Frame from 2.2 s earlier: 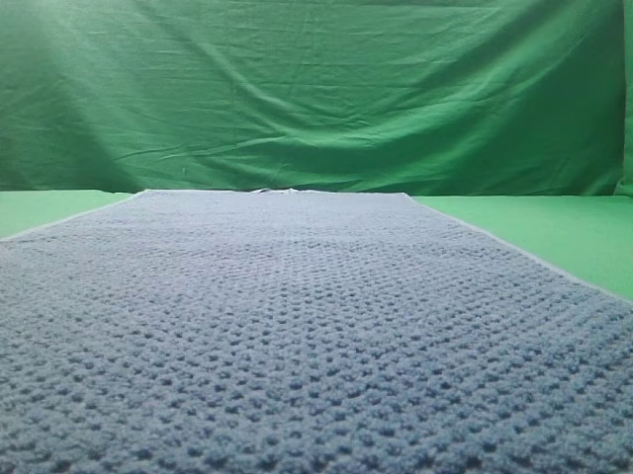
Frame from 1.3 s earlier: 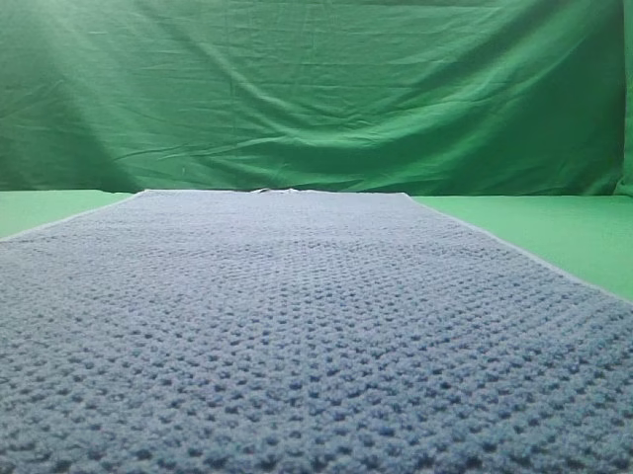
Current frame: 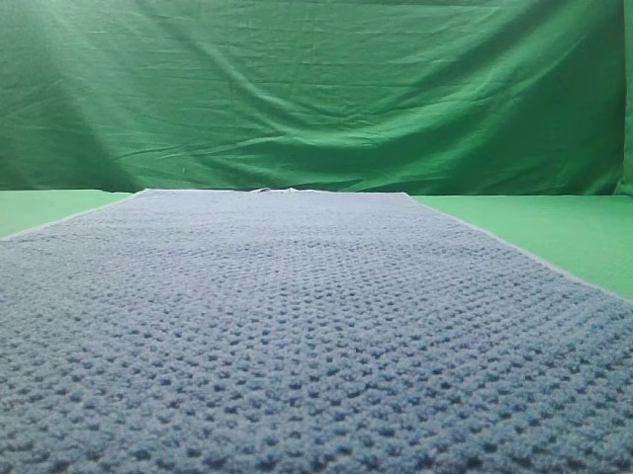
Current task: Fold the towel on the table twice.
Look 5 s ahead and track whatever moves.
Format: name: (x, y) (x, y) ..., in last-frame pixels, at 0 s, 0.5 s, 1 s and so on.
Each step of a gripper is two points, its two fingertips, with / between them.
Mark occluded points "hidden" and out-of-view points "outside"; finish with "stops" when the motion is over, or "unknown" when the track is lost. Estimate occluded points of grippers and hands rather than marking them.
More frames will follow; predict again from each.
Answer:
left gripper: outside outside outside outside outside outside (22, 175)/(40, 169) (13, 206)/(87, 190) (9, 226)/(100, 206) (31, 229)/(91, 216) (59, 227)/(80, 223)
right gripper: outside outside outside outside (556, 19)/(572, 25) (509, 120)/(524, 124) (461, 183)/(481, 185) (420, 187)/(493, 192) (408, 214)/(499, 219) (422, 222)/(482, 225) (441, 220)/(461, 220)

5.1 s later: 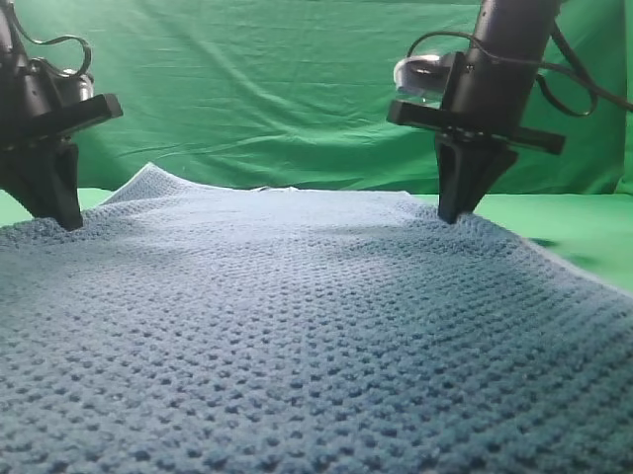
blue knitted towel: (309, 327) (279, 182) (272, 116) (273, 106) (272, 107) (273, 108) (275, 110) (287, 113) (299, 122) (307, 142) (308, 177)
left gripper: (65, 227)/(77, 225) outside outside outside outside outside outside outside outside outside (64, 91)/(76, 89)
right gripper: (445, 219)/(456, 219) outside outside outside outside outside outside outside outside outside (524, 95)/(534, 98)

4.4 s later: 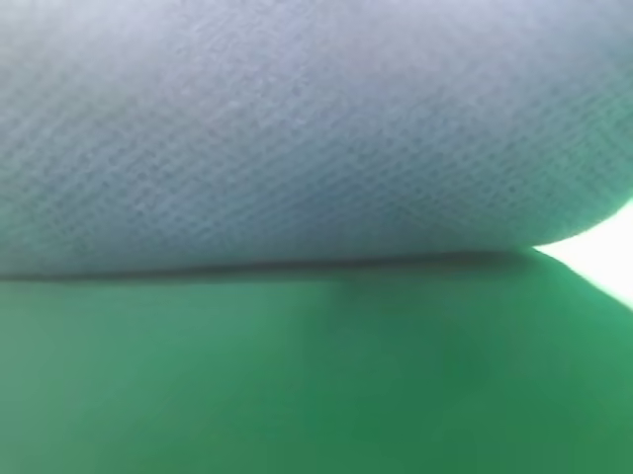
blue knitted towel: (307, 132) (308, 168) (307, 201) (304, 215) (300, 228) (299, 235) stops
left gripper: outside outside (79, 111)/(91, 106) (73, 74)/(93, 64) (66, 37)/(95, 23) outside outside outside outside outside outside

